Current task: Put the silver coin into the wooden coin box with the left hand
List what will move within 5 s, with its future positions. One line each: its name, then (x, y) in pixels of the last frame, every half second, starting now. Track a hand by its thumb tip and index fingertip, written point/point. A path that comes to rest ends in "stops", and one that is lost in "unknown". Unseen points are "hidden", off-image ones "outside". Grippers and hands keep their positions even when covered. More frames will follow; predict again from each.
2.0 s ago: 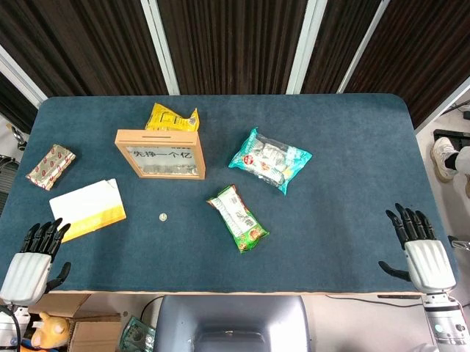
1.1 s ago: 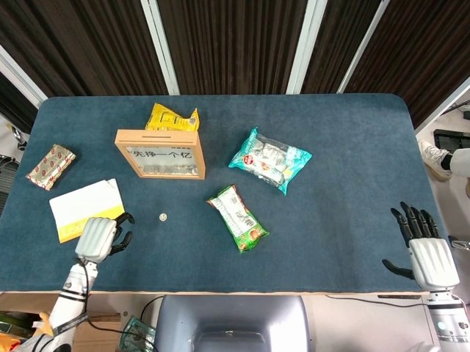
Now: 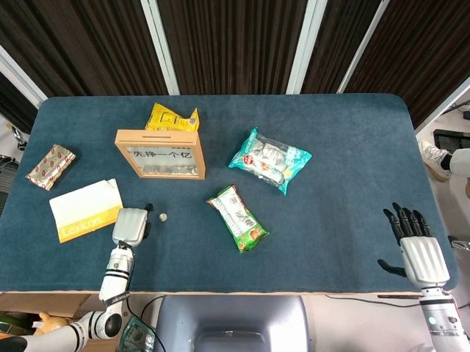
silver coin: (163, 217) (163, 217) (163, 217) (163, 217) (163, 217) hidden (163, 221) hidden (162, 192) (158, 156) (149, 133)
left robot hand: (149, 223)/(152, 210) (155, 224)/(156, 213) (159, 223)/(161, 213) (163, 222)/(165, 213) (163, 221)/(165, 214) (163, 222)/(165, 215) (163, 222)/(165, 217) (166, 223)/(167, 218) (165, 202)/(165, 198) (160, 158)/(159, 153) (152, 135)/(151, 131)

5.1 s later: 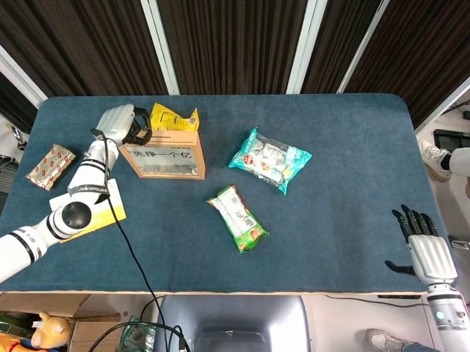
silver coin: (147, 130) (146, 132) (150, 134) (152, 134) (153, 135) (154, 135) (158, 140) (169, 163) hidden hidden hidden
left robot hand: (150, 132)/(148, 128) (149, 134)/(147, 129) (152, 136)/(151, 132) (155, 136)/(154, 132) (156, 136)/(155, 132) (157, 136)/(156, 132) (157, 137)/(157, 132) (156, 136)/(158, 129) (141, 145)/(144, 125) (64, 215)/(59, 172) (63, 274)/(63, 236)
right robot hand: (386, 262)/(393, 210) (386, 262)/(393, 210) (387, 261)/(394, 210) (387, 261)/(395, 210) (388, 261)/(395, 210) (388, 261)/(395, 210) (388, 261)/(395, 210) (387, 261)/(395, 210) (384, 263)/(391, 212) (377, 269)/(380, 218) (372, 274)/(372, 222)

